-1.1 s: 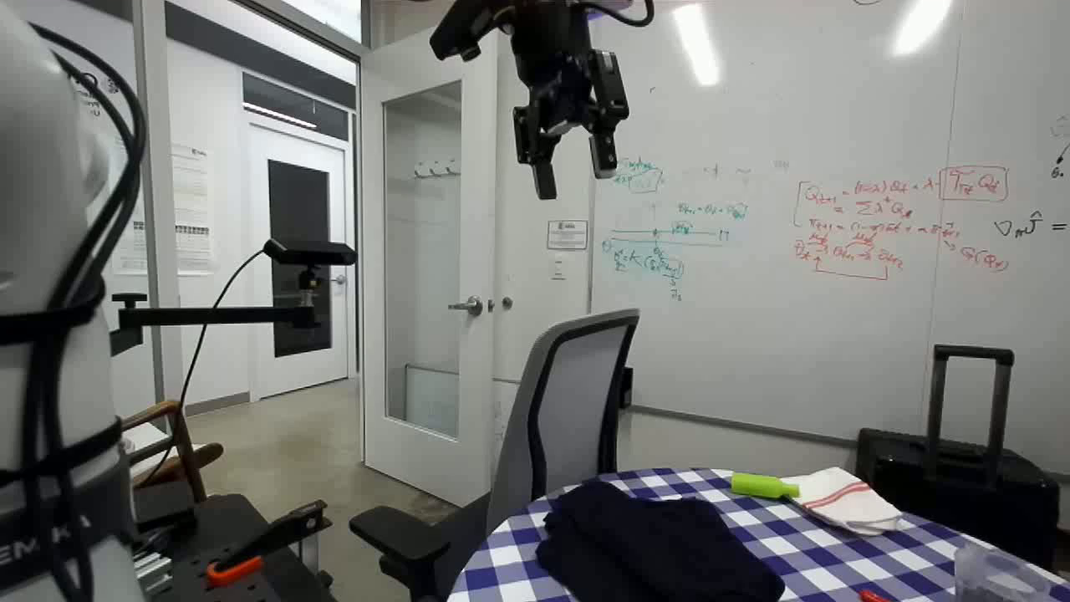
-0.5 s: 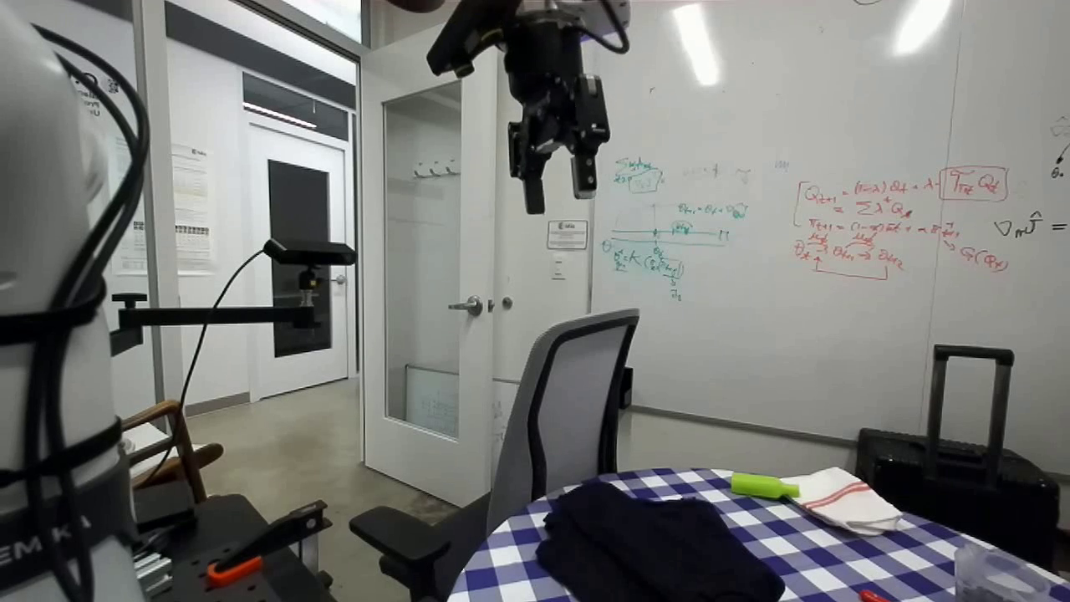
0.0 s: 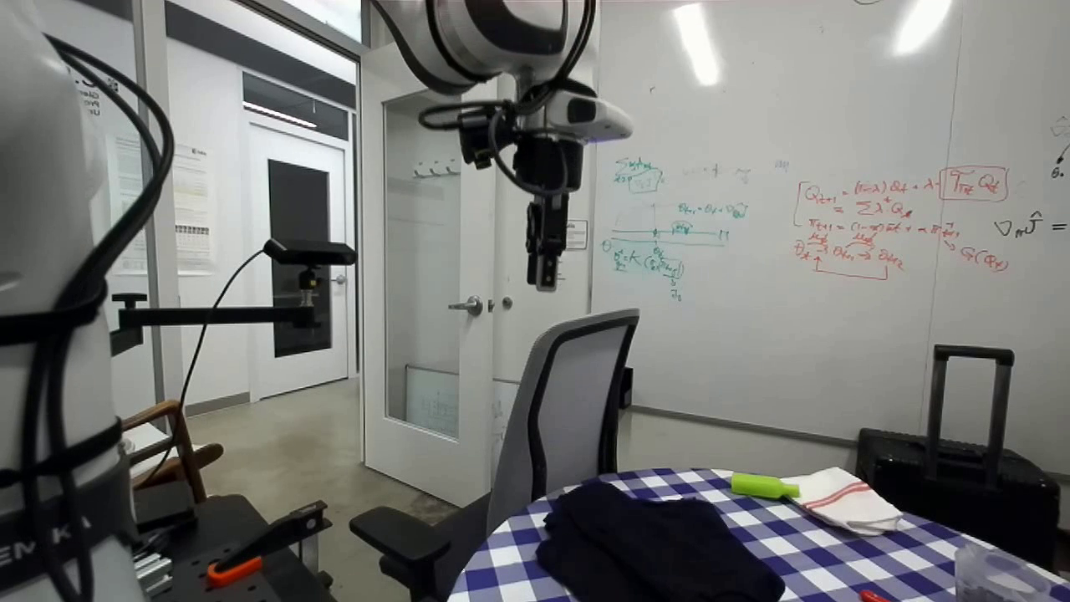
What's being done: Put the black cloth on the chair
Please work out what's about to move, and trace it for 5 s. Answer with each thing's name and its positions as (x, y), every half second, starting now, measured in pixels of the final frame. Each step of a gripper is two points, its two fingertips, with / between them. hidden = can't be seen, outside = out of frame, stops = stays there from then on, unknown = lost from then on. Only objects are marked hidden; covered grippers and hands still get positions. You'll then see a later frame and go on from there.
gripper: (549, 292)/(538, 287) (549, 371)/(564, 352) (569, 421)/(599, 395) (608, 467)/(645, 437) (612, 516)/(656, 488) (579, 523)/(627, 500) (591, 532)/(639, 507) (616, 539)/(653, 516) (638, 526)/(654, 515) (638, 518)/(675, 491) (653, 511)/(674, 496)

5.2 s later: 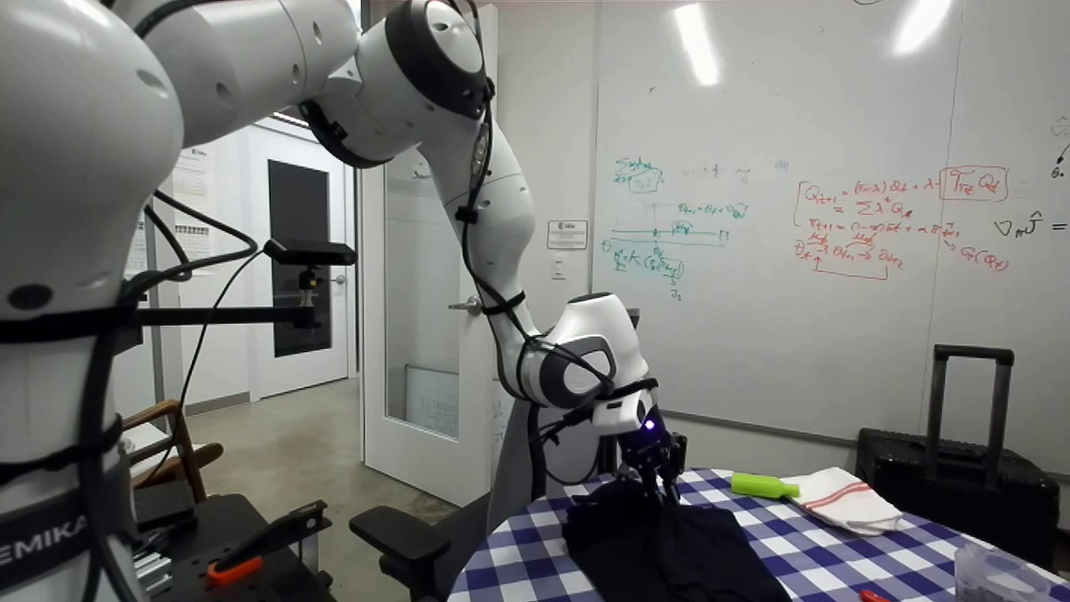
black cloth: (672, 547) (678, 528) (693, 460) (716, 394) (707, 352) (651, 350) (614, 362) (613, 385) (619, 387) stops
gripper: (662, 509)/(673, 501) (696, 449)/(698, 448) (744, 312)/(745, 311) (733, 205)/(734, 204) (696, 157)/(697, 155) (607, 161)/(608, 160) (516, 233)/(517, 232) (471, 330)/(477, 324) (466, 332)/(476, 320) (513, 292)/(518, 283) (571, 257)/(563, 259)

